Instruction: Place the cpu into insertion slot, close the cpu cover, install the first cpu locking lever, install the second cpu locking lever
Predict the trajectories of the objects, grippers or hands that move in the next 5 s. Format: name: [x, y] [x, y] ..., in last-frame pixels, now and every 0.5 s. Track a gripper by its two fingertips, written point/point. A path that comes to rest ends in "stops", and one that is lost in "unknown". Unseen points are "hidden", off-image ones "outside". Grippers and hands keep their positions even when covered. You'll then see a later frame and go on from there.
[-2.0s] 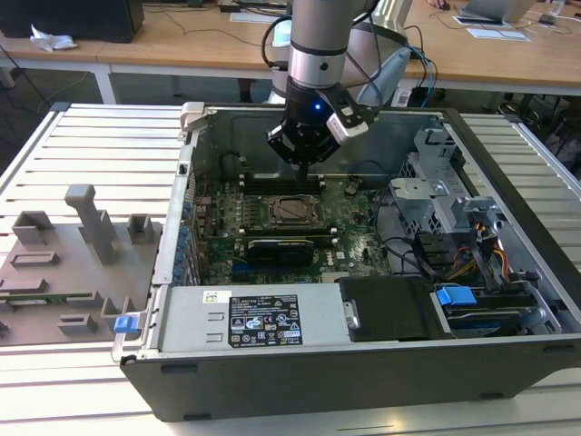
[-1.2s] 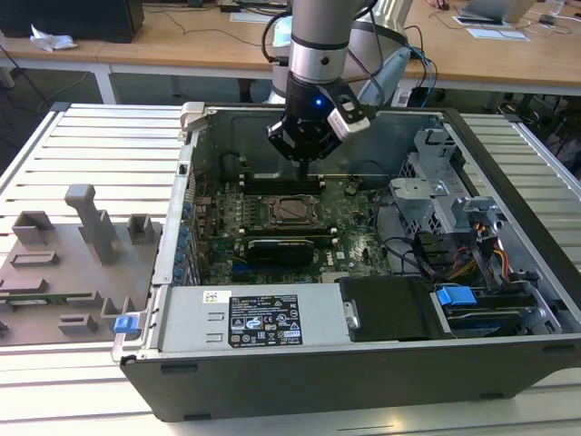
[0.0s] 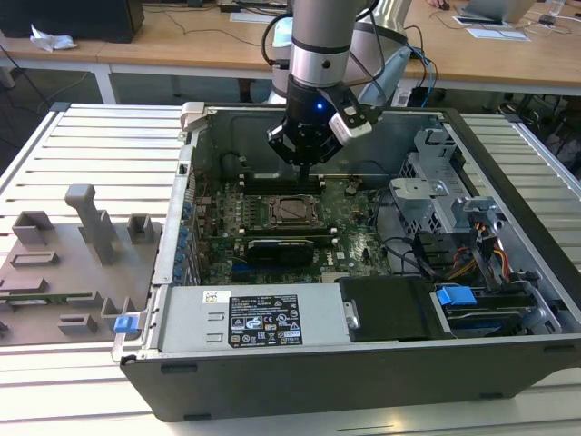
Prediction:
gripper: [303, 182]/[302, 182] [303, 181]/[302, 181] [303, 179]/[303, 179] [303, 177]/[303, 177] [304, 170]/[304, 170] [304, 170]/[304, 170] [305, 177]/[305, 177] [306, 181]/[305, 181] stops

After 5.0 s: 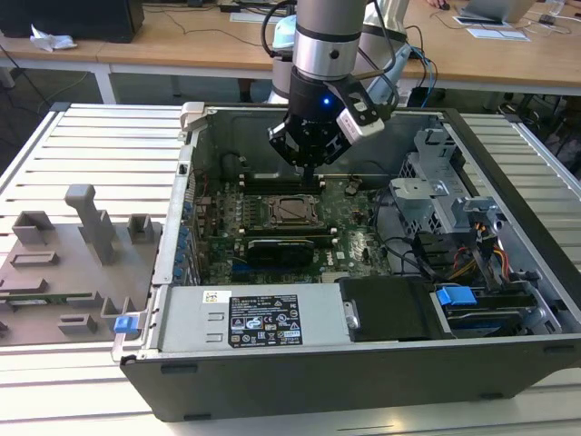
gripper: [306, 184]/[306, 184] [306, 186]/[306, 186] [304, 192]/[303, 192] [304, 196]/[303, 196] [304, 203]/[304, 203] [303, 208]/[303, 208] [301, 211]/[301, 211] [295, 213]/[295, 213] [293, 217]/[292, 217] [285, 222]/[285, 222] [276, 224]/[276, 224]

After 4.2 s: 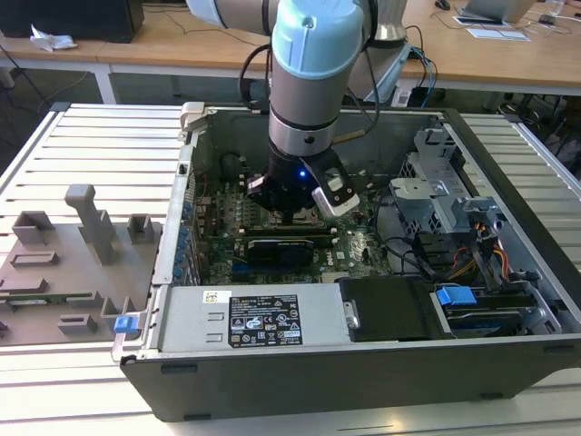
gripper: [289, 219]/[289, 219] [282, 223]/[281, 223] [273, 225]/[272, 225] [268, 226]/[268, 226] [267, 224]/[267, 224] [267, 224]/[267, 224] [267, 224]/[267, 224] [268, 218]/[267, 218] [282, 214]/[281, 214] [293, 215]/[293, 215] [293, 210]/[293, 210]

